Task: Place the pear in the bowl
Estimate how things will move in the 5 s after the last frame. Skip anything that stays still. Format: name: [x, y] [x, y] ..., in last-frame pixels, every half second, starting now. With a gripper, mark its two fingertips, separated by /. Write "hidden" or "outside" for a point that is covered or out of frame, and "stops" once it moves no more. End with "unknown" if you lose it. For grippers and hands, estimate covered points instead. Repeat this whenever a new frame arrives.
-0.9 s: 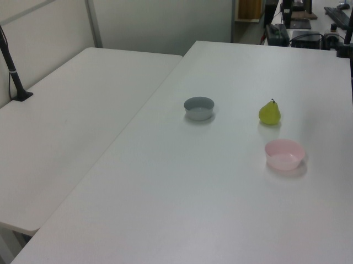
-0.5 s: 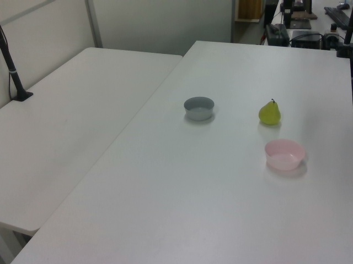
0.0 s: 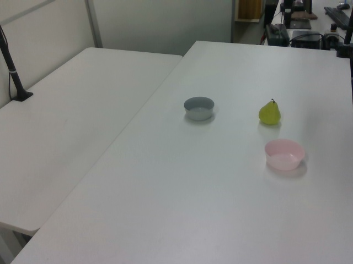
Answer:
gripper: [292, 12]/[289, 19] [293, 11]/[289, 17] [297, 12]/[294, 18] [295, 14]/[293, 20] [284, 27]/[283, 34] [278, 71]/[280, 80] [272, 90]/[275, 102] [273, 97]/[276, 109] [273, 103]/[278, 116] [273, 110]/[276, 120] [272, 110]/[273, 120]

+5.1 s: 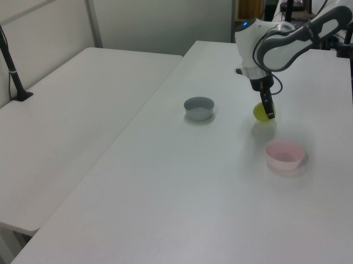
green pear: [264, 111] [276, 73] [278, 88] [288, 112] [291, 131] [291, 141] [289, 146] [284, 152] stops
gripper: [271, 108]/[273, 117] [284, 69]/[287, 78] [283, 85]/[289, 93] [293, 111]/[302, 120] [296, 127]/[306, 136] [295, 135]/[304, 144] [294, 140]/[302, 149] [291, 137]/[301, 149] [288, 133]/[298, 146] [282, 110]/[288, 124] [277, 70]/[279, 82]

